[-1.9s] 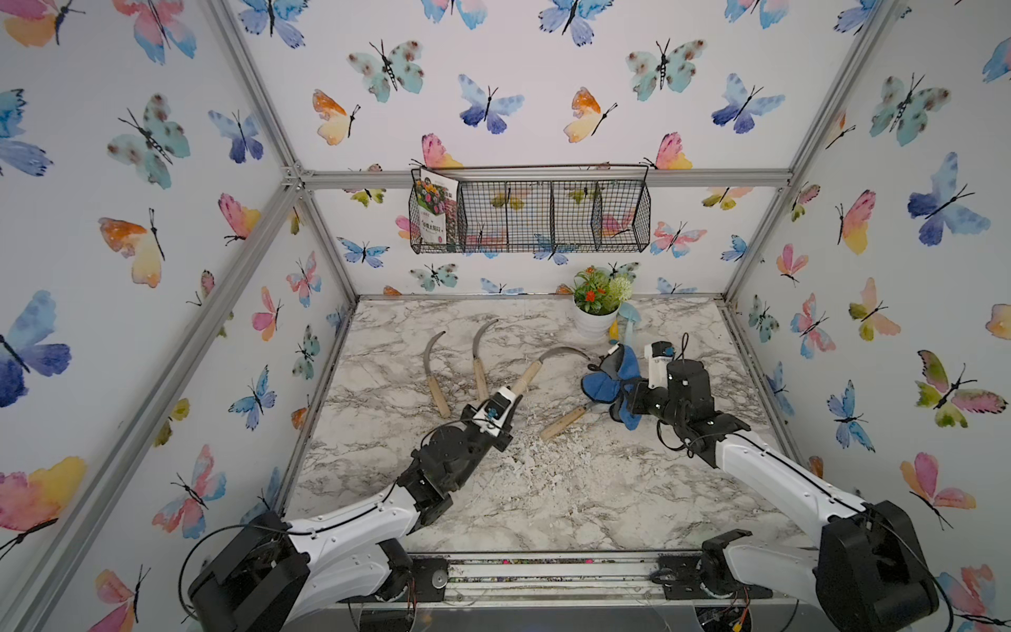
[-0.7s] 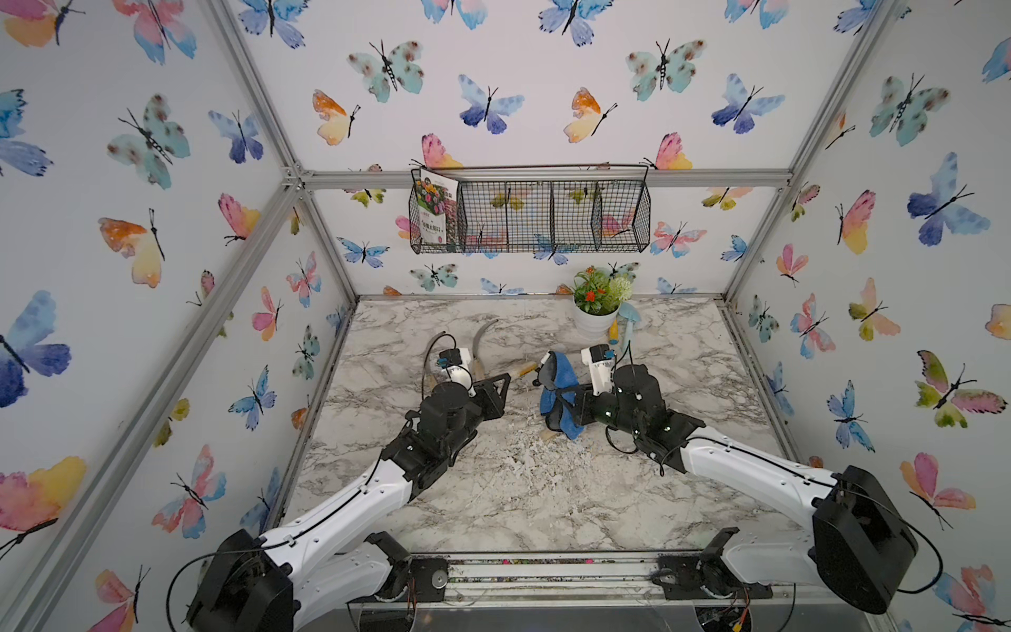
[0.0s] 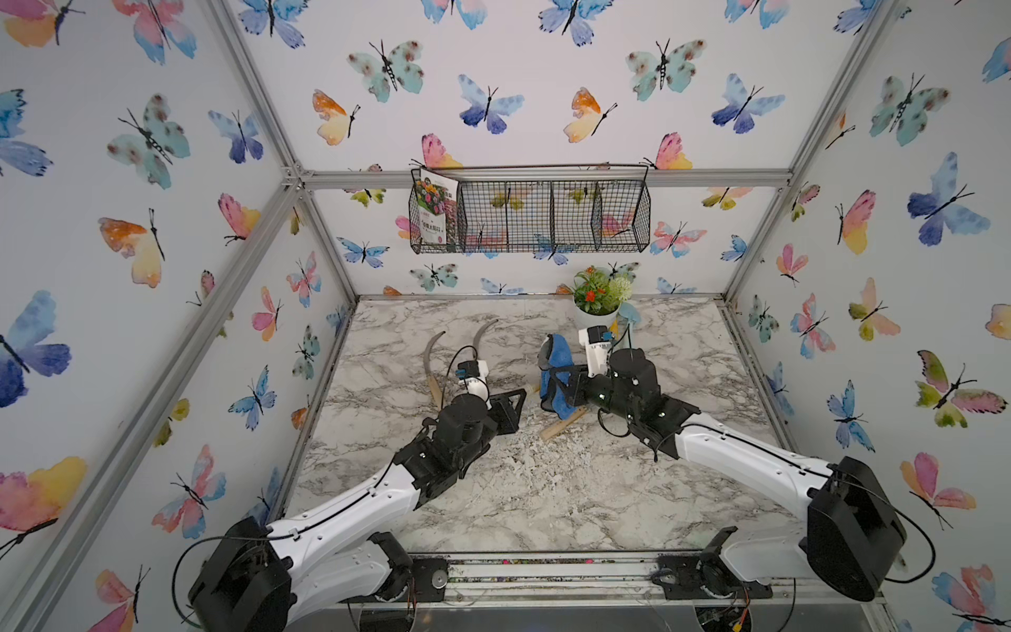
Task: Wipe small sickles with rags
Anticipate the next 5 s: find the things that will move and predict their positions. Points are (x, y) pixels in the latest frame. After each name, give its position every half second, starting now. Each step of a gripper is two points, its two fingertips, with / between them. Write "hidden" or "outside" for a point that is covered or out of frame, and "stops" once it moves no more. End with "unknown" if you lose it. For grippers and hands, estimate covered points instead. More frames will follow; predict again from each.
small sickle with wooden handle: hidden (532, 333) (541, 336) (542, 337) (532, 327) (510, 291) (534, 301) (535, 302) (534, 301) (541, 304) (554, 319)
blue and grey rag: (558, 376) (551, 395) (545, 384) (544, 381) (544, 385) (542, 397) (542, 406) (534, 406) (537, 403) (544, 405) (558, 404)
robot's left gripper: (513, 393)/(520, 391) (487, 360)/(493, 357) (523, 393)/(529, 391) (536, 404)/(542, 402) (536, 404)/(542, 403) (512, 359)/(518, 358) (527, 367)/(534, 366) (531, 370)/(537, 369) (531, 370)/(537, 369) (535, 371)/(542, 371) (538, 393)/(544, 394)
robot's right gripper: (549, 370)/(552, 369) (545, 389)/(548, 388) (532, 367)/(534, 367) (533, 373)/(536, 373) (540, 376)/(543, 376) (524, 396)/(527, 395) (533, 399)/(535, 397) (524, 396)/(526, 395) (527, 393)/(530, 392) (530, 392)/(532, 391) (561, 388)/(563, 387)

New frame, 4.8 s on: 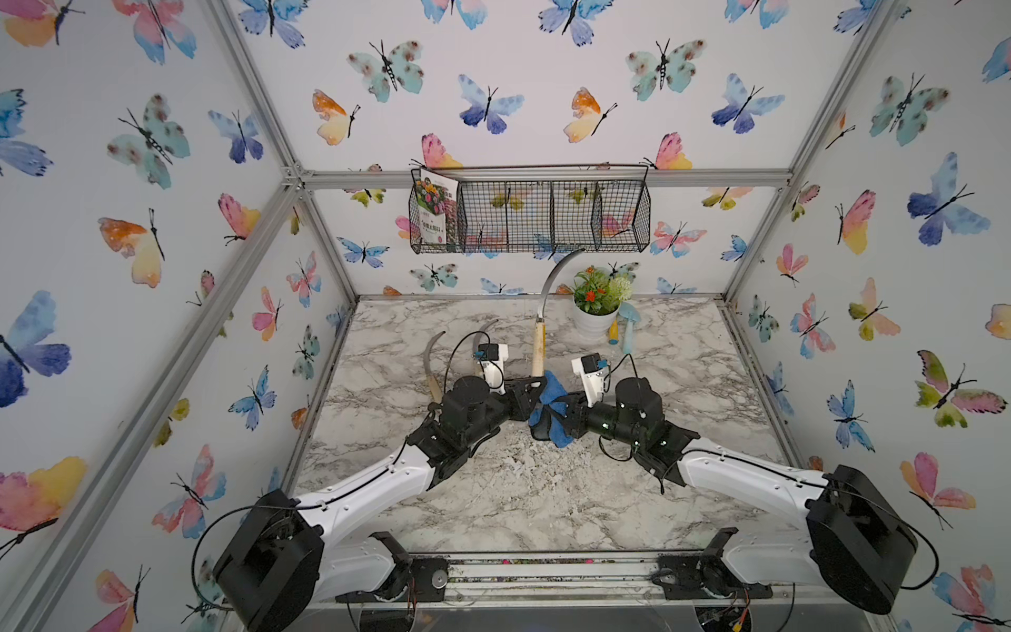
small sickle with wooden handle: (547, 311) (564, 331) (578, 347) (581, 346) (587, 337) (582, 344) (582, 345) (584, 347) (581, 353) (585, 346) (587, 347)
blue and grey rag: (551, 408) (568, 400) (581, 393) (578, 398) (573, 412) (579, 402) (581, 402) (581, 395) (579, 386) (569, 408) (571, 406)
robot's left gripper: (537, 381)/(543, 381) (545, 406)/(551, 408) (553, 415)/(559, 418) (554, 410)/(560, 413) (558, 399)/(564, 401) (552, 413)/(558, 416) (557, 404)/(563, 407) (556, 406)/(562, 409) (551, 420)/(558, 423) (554, 397)/(561, 399) (550, 409)/(556, 411)
robot's right gripper: (543, 398)/(545, 397) (563, 391)/(564, 390) (580, 372)/(581, 372) (564, 400)/(565, 400) (566, 400)/(566, 399) (576, 361)/(577, 361) (569, 410)/(569, 409) (567, 382)/(569, 381) (567, 371)/(568, 371) (562, 406)/(563, 406) (560, 394)/(561, 394)

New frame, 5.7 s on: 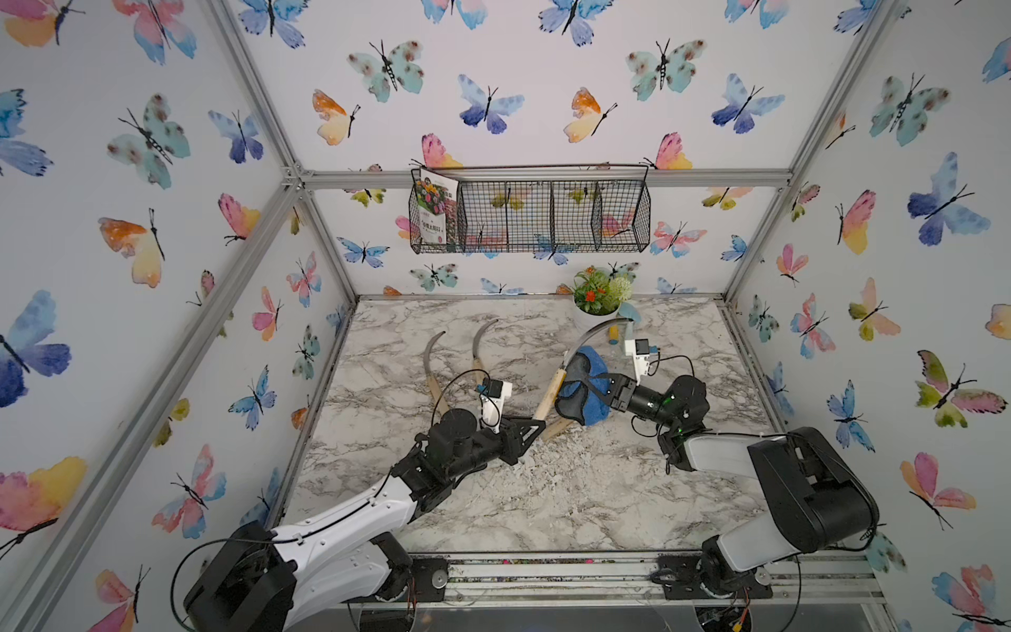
small sickle with wooden handle: (572, 362) (569, 362) (570, 368) (572, 364) (583, 348) (580, 354) (575, 367) (578, 358) (580, 353) (576, 368) (538, 366)
blue and grey rag: (583, 387) (578, 390) (580, 390) (592, 372) (573, 378) (578, 362) (610, 337) (582, 352) (568, 361) (600, 340) (635, 340)
robot's left gripper: (537, 421)/(542, 424) (534, 424)/(539, 427) (536, 430)/(541, 433) (536, 426)/(541, 429) (547, 410)/(552, 413) (547, 418)/(552, 420) (542, 430)/(547, 432) (546, 424)/(550, 426) (549, 417)/(554, 419) (539, 429)/(544, 431) (514, 424)/(520, 425)
robot's right gripper: (581, 375)/(581, 375) (574, 379)/(573, 380) (575, 377)/(575, 377) (594, 355)/(593, 355) (572, 370)/(571, 370) (577, 353)/(576, 353) (610, 325)/(609, 326) (596, 332)/(595, 333) (564, 354)/(563, 355) (600, 327)/(599, 329) (640, 326)/(639, 327)

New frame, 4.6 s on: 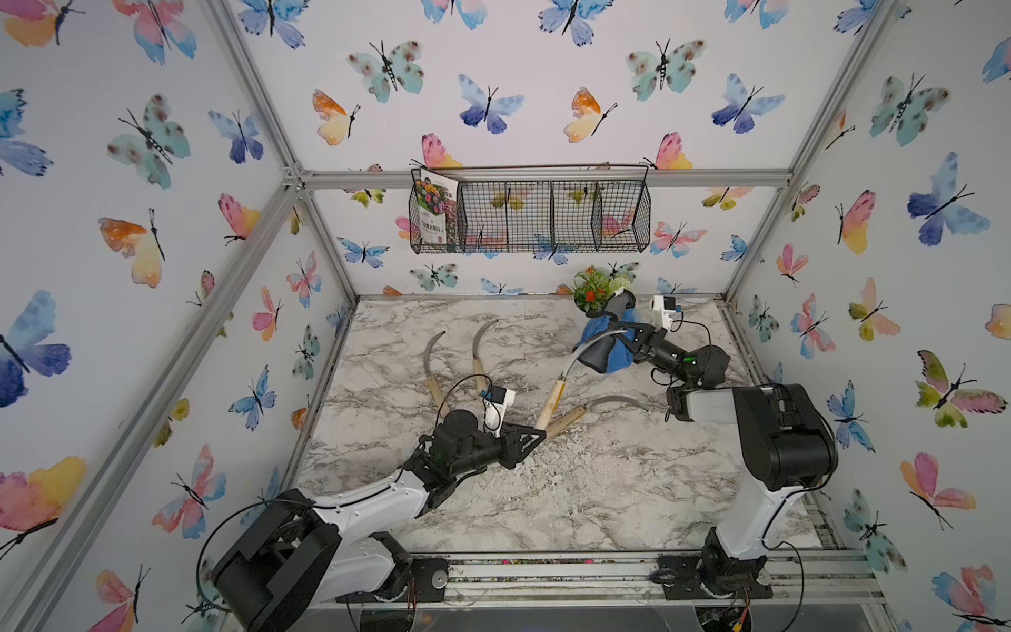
small sickle with wooden handle: (575, 371) (529, 365) stops
blue and grey rag: (608, 335) (641, 341) (649, 352) (654, 372) (660, 381) (668, 392) (667, 404) (661, 397) stops
robot's left gripper: (537, 430)/(542, 432) (507, 422)/(514, 422) (503, 410)/(509, 408) (506, 402)/(513, 401) (494, 399)/(527, 394) (486, 381)/(524, 376) (532, 426)/(568, 445) (536, 416)/(566, 432) (539, 431)/(558, 443) (546, 434)/(559, 443) (549, 435)/(560, 443)
robot's right gripper: (608, 323)/(607, 324) (643, 332)/(642, 333) (649, 345)/(649, 345) (650, 365)/(651, 365) (657, 374)/(659, 374) (665, 384)/(667, 384) (661, 394)/(662, 395) (659, 386)/(660, 386) stops

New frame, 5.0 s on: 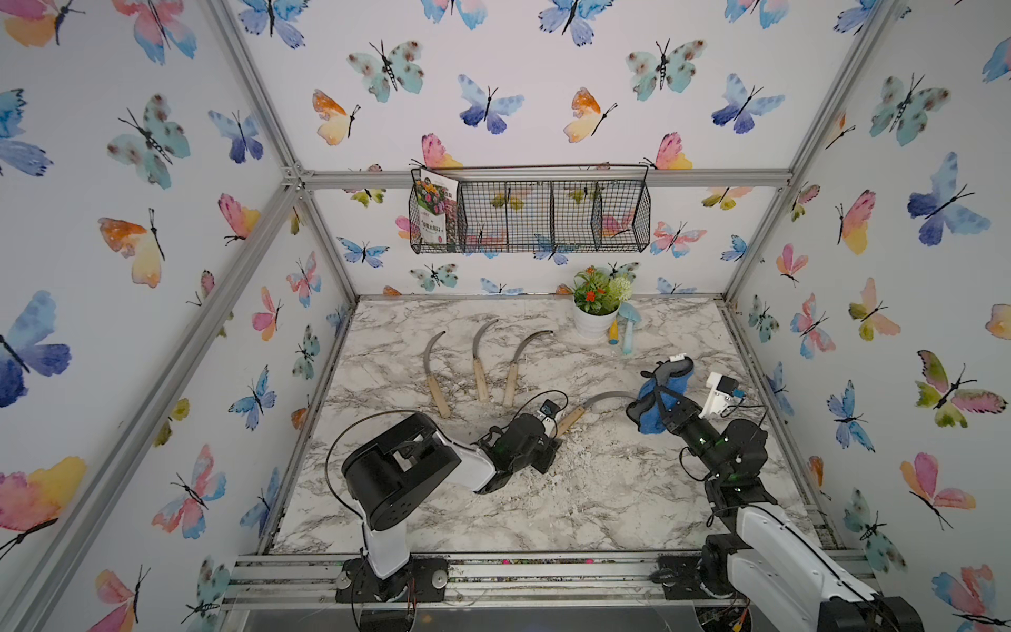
small sickle with wooden handle: (591, 409) (591, 408) (595, 413) (599, 414) (591, 415) (585, 419) (580, 422) stops
blue and grey rag: (659, 395) (659, 395) (662, 390) (644, 384) (611, 386) (586, 403) (561, 419) (566, 414) (563, 412) (554, 415) (566, 411)
robot's left gripper: (549, 435)/(560, 443) (549, 436)/(556, 441) (554, 432)/(560, 439) (551, 415)/(556, 421) (549, 420)/(554, 427) (548, 422)/(553, 429) stops
robot's right gripper: (656, 386)/(657, 387) (656, 386)/(658, 386) (657, 386)/(659, 387) (637, 383)/(639, 383) (609, 375)/(612, 376) (576, 400)/(579, 400) (543, 422)/(545, 421) (558, 407)/(561, 407) stops

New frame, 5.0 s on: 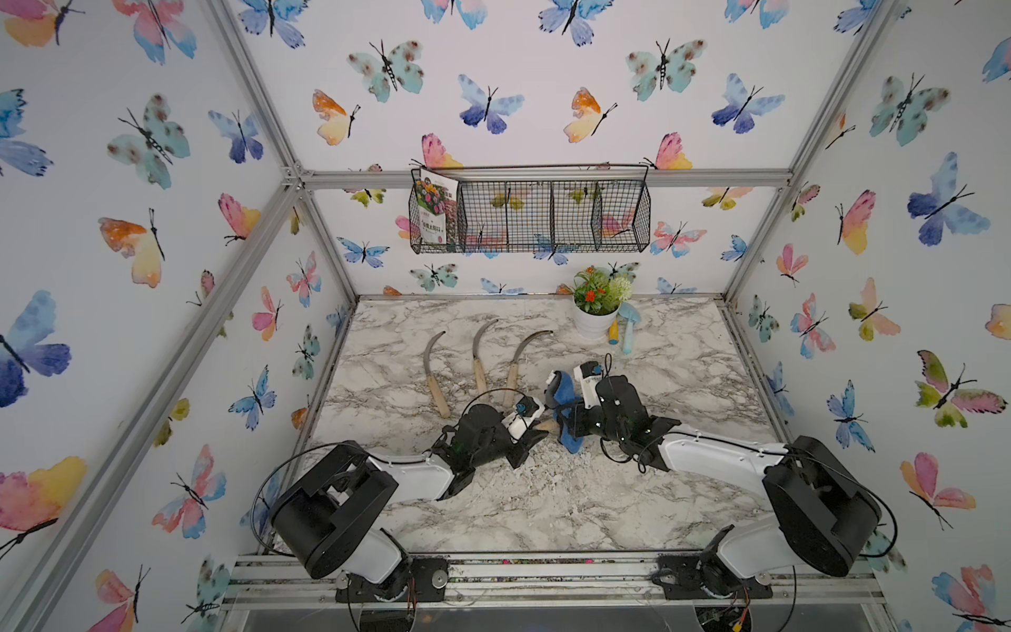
small sickle with wooden handle: (575, 423) (575, 423) (575, 423) (577, 425) (573, 425) (570, 422) (556, 400) (553, 395) (567, 412) (573, 404) (572, 404)
blue and grey rag: (566, 411) (554, 416) (548, 412) (580, 411) (547, 416) (581, 406) (597, 401) (662, 392) (659, 398) (649, 397) (622, 381)
robot's left gripper: (541, 425)/(546, 432) (541, 426)/(545, 433) (540, 426)/(545, 433) (540, 428)/(545, 435) (539, 428)/(544, 435) (537, 429)/(542, 436) (521, 416)/(527, 422) (513, 418)/(519, 424) (527, 434)/(532, 441) (538, 425)/(543, 432) (537, 426)/(542, 433)
robot's right gripper: (554, 409)/(557, 408) (550, 411)/(553, 411) (539, 411)/(542, 411) (570, 408)/(573, 408) (537, 416)/(540, 415) (568, 403)/(571, 403) (597, 397)/(600, 397) (660, 385)/(663, 386) (657, 390)/(661, 392) (642, 391)/(646, 392) (607, 377)/(610, 378)

